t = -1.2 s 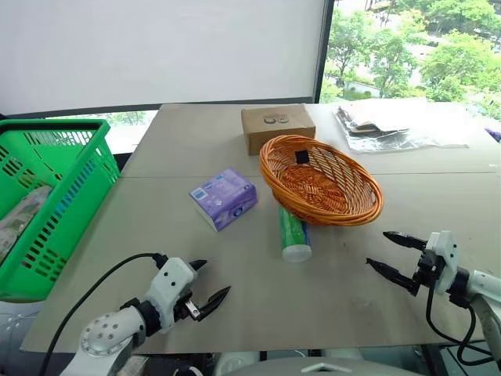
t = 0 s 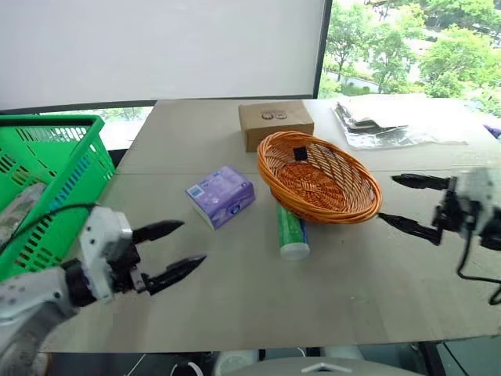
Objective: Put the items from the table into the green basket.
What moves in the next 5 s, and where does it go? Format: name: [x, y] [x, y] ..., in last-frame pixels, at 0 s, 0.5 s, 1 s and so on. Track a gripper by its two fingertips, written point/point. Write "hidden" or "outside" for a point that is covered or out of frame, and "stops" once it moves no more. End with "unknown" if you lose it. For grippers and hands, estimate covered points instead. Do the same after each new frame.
orange wicker basket: [319, 178] [326, 175] [330, 172] [369, 157] [416, 149] [449, 146] [454, 149] [449, 147] [448, 147] [455, 152] [462, 157]
purple tissue pack: [221, 197] [230, 195] [237, 194] [234, 194] [228, 196] [228, 195] [232, 192] [216, 171] [156, 102] hidden hidden
green sleeve of cups: [293, 225] [298, 227] [301, 227] [300, 227] [296, 227] [297, 226] [301, 226] [297, 226] [296, 226] [301, 226] [306, 227]
left gripper: [185, 222]/[207, 255] [183, 200]/[207, 240] [186, 195]/[212, 238] [195, 193]/[220, 237] [205, 191]/[228, 234] [211, 188]/[233, 223] [218, 184]/[237, 203] [211, 161]/[227, 176] [151, 98]/[168, 115] [163, 124]/[181, 146] [175, 150]/[195, 178]
right gripper: [391, 177]/[377, 214] [355, 187]/[344, 218] [346, 196]/[337, 218] [361, 190]/[353, 199] [391, 167]/[382, 176] [389, 164]/[379, 183] [361, 183]/[350, 216] [355, 170]/[344, 206] [328, 141]/[320, 181] [323, 166]/[310, 197] [319, 191]/[301, 214]

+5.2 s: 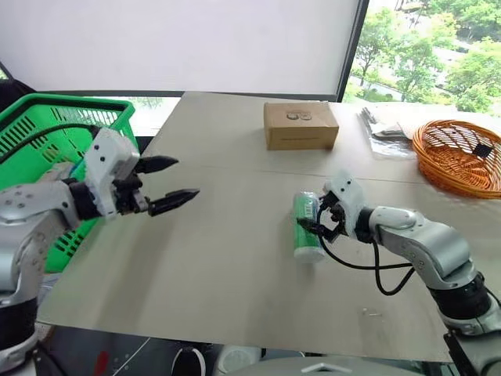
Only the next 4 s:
orange wicker basket: [465, 159] [458, 155] [451, 151] [449, 150] [449, 150] [449, 150] [449, 150] [457, 154] [468, 160]
purple tissue pack: hidden hidden hidden hidden hidden [9, 228] hidden [23, 218] [32, 211]
green sleeve of cups: [308, 227] [301, 221] [292, 212] [281, 199] [265, 183] [249, 166] [191, 126] [61, 154] [55, 174]
left gripper: [179, 161]/[200, 190] [182, 170]/[203, 201] [181, 173]/[203, 203] [191, 170]/[211, 195] [209, 158]/[226, 172] [228, 145]/[241, 149] [185, 110]/[202, 115] [57, 137]/[71, 147] [36, 129]/[64, 127]
right gripper: [317, 201]/[297, 220] [313, 210]/[294, 230] [307, 214]/[290, 234] [300, 205]/[282, 228] [285, 185]/[266, 215] [271, 165]/[250, 202] [297, 159]/[280, 194] [301, 138]/[294, 178] [311, 141]/[302, 178]

